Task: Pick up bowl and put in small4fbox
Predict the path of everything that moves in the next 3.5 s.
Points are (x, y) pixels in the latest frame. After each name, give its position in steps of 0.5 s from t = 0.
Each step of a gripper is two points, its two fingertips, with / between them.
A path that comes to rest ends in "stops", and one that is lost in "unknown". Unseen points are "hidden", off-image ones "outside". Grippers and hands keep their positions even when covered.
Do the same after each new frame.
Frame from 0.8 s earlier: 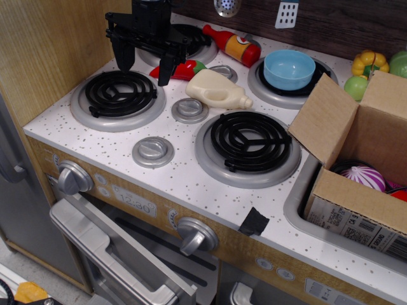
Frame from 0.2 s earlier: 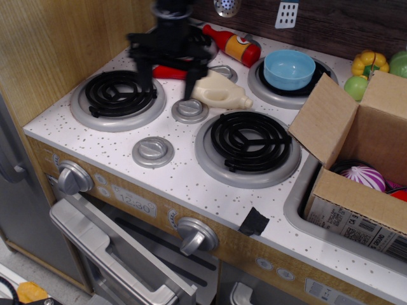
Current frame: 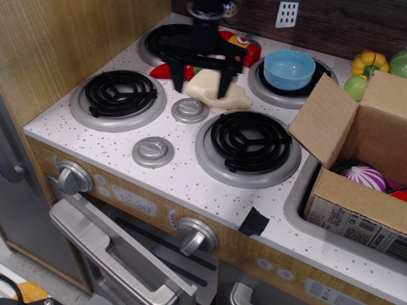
light blue bowl: (289, 70) (289, 70) (289, 70) (285, 75) (280, 80) (267, 83) (265, 43) (369, 20)
black gripper: (179, 92)/(221, 98) (234, 77)/(276, 76) (254, 66)/(294, 64) (252, 75)/(280, 72) (249, 85)/(267, 81) (237, 90)/(246, 86) (231, 51)/(241, 46) (330, 30)/(342, 25)

